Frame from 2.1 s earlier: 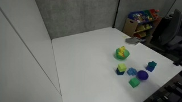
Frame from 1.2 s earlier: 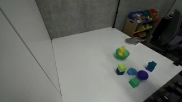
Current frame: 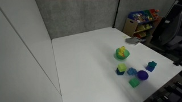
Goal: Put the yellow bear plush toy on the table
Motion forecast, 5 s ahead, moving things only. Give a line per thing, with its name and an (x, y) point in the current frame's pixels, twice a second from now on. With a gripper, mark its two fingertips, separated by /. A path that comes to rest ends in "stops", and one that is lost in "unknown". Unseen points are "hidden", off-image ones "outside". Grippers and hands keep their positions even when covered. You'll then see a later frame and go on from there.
gripper: (170, 24)/(165, 28) (149, 30)/(144, 33) (138, 35)/(132, 37) (135, 38)/(127, 38) (134, 40)/(126, 40) (133, 40)/(125, 40) (130, 46)/(122, 45) (128, 47)/(120, 46) (127, 49)/(119, 48) (126, 50)/(119, 49) (124, 51)/(119, 50)

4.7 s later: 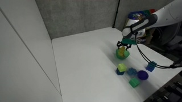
yellow bear plush toy: (122, 51) (121, 50) (121, 49) (121, 47) (121, 51) (122, 55) (123, 58) (124, 60) (123, 62) (119, 65) (112, 67)
gripper: (126, 50)/(119, 49) (124, 50)/(119, 50) (121, 48)/(119, 47) (123, 47)/(121, 47) (124, 50)/(122, 50) (125, 57)/(123, 57) (126, 59)/(124, 59) (128, 60)/(127, 61) (127, 62)/(126, 62) (123, 65)/(122, 65) (116, 68)/(115, 69)

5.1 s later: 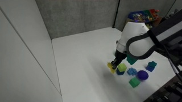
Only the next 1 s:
yellow bear plush toy: (111, 68) (108, 70) (108, 72)
gripper: (115, 68)/(114, 69) (111, 70)/(110, 71) (112, 71)/(111, 72)

